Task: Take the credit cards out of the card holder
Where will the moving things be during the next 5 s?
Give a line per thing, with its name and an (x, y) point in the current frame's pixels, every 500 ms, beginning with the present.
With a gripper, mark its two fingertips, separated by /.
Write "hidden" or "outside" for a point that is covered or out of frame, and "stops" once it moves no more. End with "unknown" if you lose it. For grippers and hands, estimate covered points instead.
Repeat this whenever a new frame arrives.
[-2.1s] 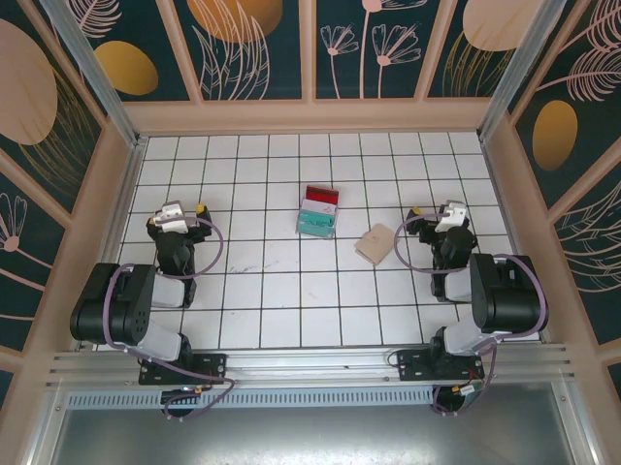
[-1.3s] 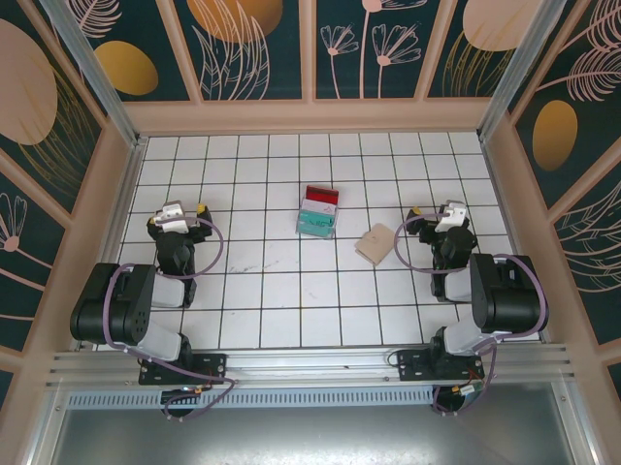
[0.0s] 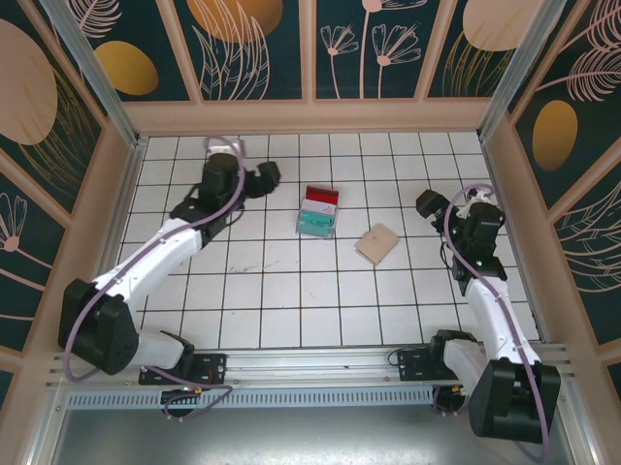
beige card holder: (376, 243) (376, 243) (376, 243) (374, 244) (356, 253) (321, 276) (320, 278) (320, 279) (319, 277) (315, 274) (312, 273)
robot's left gripper: (246, 171)/(273, 164) (348, 212)/(367, 217) (374, 229)/(388, 236) (372, 228)/(383, 235) (356, 239)/(361, 242) (317, 262)/(327, 266) (311, 266)/(323, 269) (308, 271)/(323, 275) (315, 271)/(316, 271) (303, 258)/(304, 258) (299, 260)/(300, 260)
robot's right gripper: (425, 193)/(450, 209) (423, 206)/(447, 221) (422, 214)/(446, 230) (423, 214)/(447, 230) (419, 214)/(442, 231) (390, 218)/(415, 230) (361, 230)/(388, 236) (360, 230)/(388, 236) (353, 236)/(377, 241) (333, 252)/(357, 255) (325, 262)/(339, 264)

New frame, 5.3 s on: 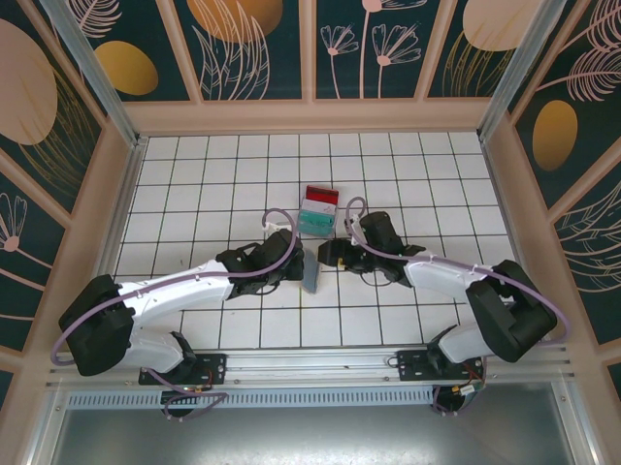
robot's left gripper: (299, 259)/(301, 259) (288, 262)/(295, 261) (273, 259)/(294, 254) (288, 271)/(306, 268) (290, 275)/(307, 271) (306, 270)/(320, 268) (321, 267)/(332, 267) (288, 259)/(300, 257) (286, 268)/(299, 266) (296, 270)/(308, 268) (313, 266)/(325, 265)
robot's right gripper: (317, 254)/(332, 257) (327, 262)/(327, 262) (327, 259)/(327, 259) (326, 258)/(326, 258) (326, 258)/(326, 258) (326, 258)/(326, 258) (330, 255)/(330, 255) (330, 262)/(331, 262) stops

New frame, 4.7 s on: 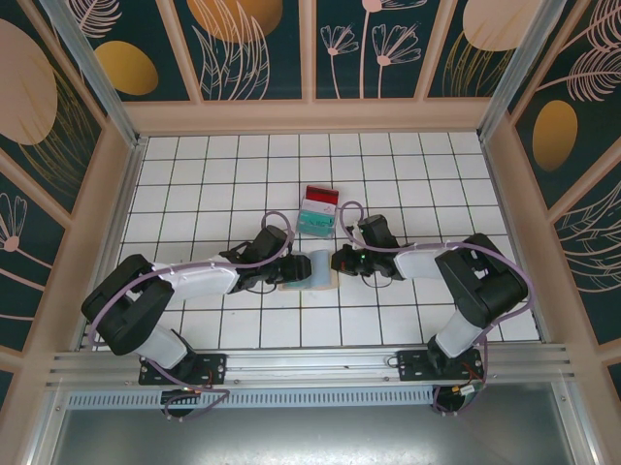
teal credit card: (294, 272) (296, 272) (297, 271) (298, 271) (299, 271) (301, 271) (305, 271) stops
robot's left gripper: (298, 269)/(312, 267) (327, 264)/(338, 264) (316, 260)/(328, 260) (292, 265)/(304, 263) (288, 266)/(300, 265) (289, 270)/(301, 268) (293, 270)/(307, 269) stops
robot's right gripper: (330, 262)/(330, 262) (330, 261)/(331, 262) (340, 246)/(349, 248) (333, 261)/(333, 261) (334, 264)/(334, 265) (333, 266)/(333, 266) (333, 266)/(333, 266) (332, 256)/(336, 256) (317, 257)/(320, 257) (313, 263)/(316, 264) (313, 266)/(316, 266)

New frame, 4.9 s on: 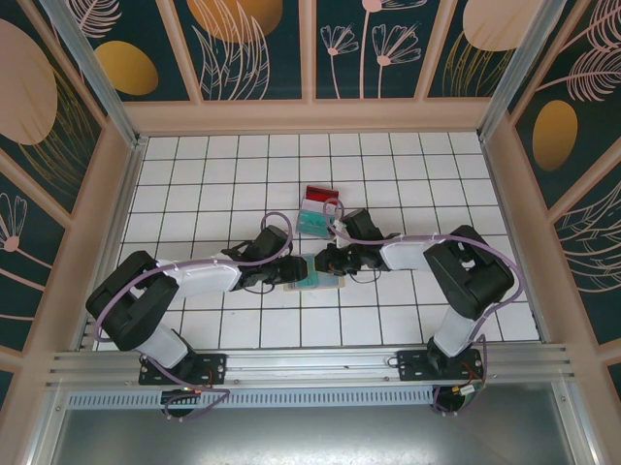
teal credit card: (308, 271) (308, 271) (308, 271) (309, 271) (310, 270) (312, 270) (312, 269) (312, 269) (319, 267) (335, 263) (342, 238)
robot's left gripper: (295, 271)/(307, 269) (295, 271)/(307, 269) (295, 270)/(304, 269) (297, 270)/(301, 269) (297, 270)/(301, 269) (297, 270)/(302, 269) (297, 270)/(302, 269) (297, 270)/(302, 269) (297, 270)/(300, 269) (297, 269)/(300, 269) (285, 248)/(312, 244)
robot's right gripper: (313, 266)/(316, 266) (314, 266)/(314, 266) (318, 267)/(318, 267) (318, 267)/(319, 267) (318, 267)/(319, 267) (324, 264)/(324, 264) (322, 264)/(326, 265) (318, 265)/(320, 266) (324, 265)/(324, 265) (342, 261)/(342, 261) (352, 228)/(352, 228)

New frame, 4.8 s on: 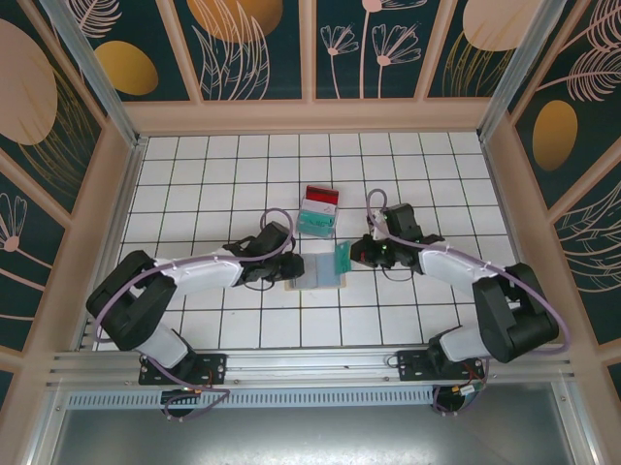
teal credit card: (343, 258) (339, 209) (311, 212) hidden (315, 221) stops
robot's left gripper: (293, 267)/(302, 266) (266, 228)/(296, 220) (237, 224)/(269, 214) (225, 232)/(257, 221) (223, 233)/(255, 222) (225, 234)/(257, 224) (263, 243)/(284, 237) (292, 263)/(308, 260) (294, 271)/(309, 268) (298, 271)/(313, 269) (308, 272)/(322, 271)
robot's right gripper: (349, 253)/(349, 253) (346, 209)/(346, 208) (321, 207)/(321, 207) (317, 215)/(317, 215) (318, 219)/(320, 213) (319, 210)/(325, 202) (334, 246)/(346, 242) (333, 266)/(344, 266) stops

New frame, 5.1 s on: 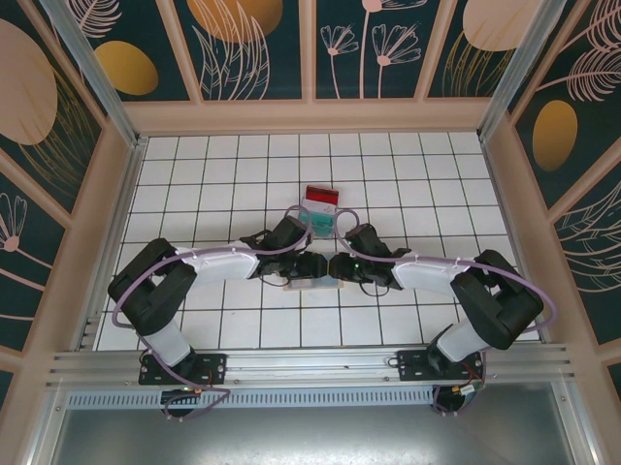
robot's left gripper: (314, 270)/(328, 269) (318, 252)/(331, 252) (290, 262)/(303, 261) (292, 267)/(306, 265) (295, 268)/(308, 266) (299, 268)/(315, 267) (302, 268)/(319, 266) (324, 263)/(338, 262) (325, 262)/(337, 262) (295, 266)/(304, 265) (296, 268)/(305, 268)
robot's right gripper: (331, 267)/(341, 267) (332, 267)/(342, 267) (332, 267)/(342, 268) (331, 266)/(342, 267) (331, 267)/(341, 267) (331, 267)/(341, 267) (331, 266)/(341, 267) (341, 259)/(353, 261) (346, 256)/(357, 259) (319, 258)/(327, 259) (315, 265)/(323, 266)

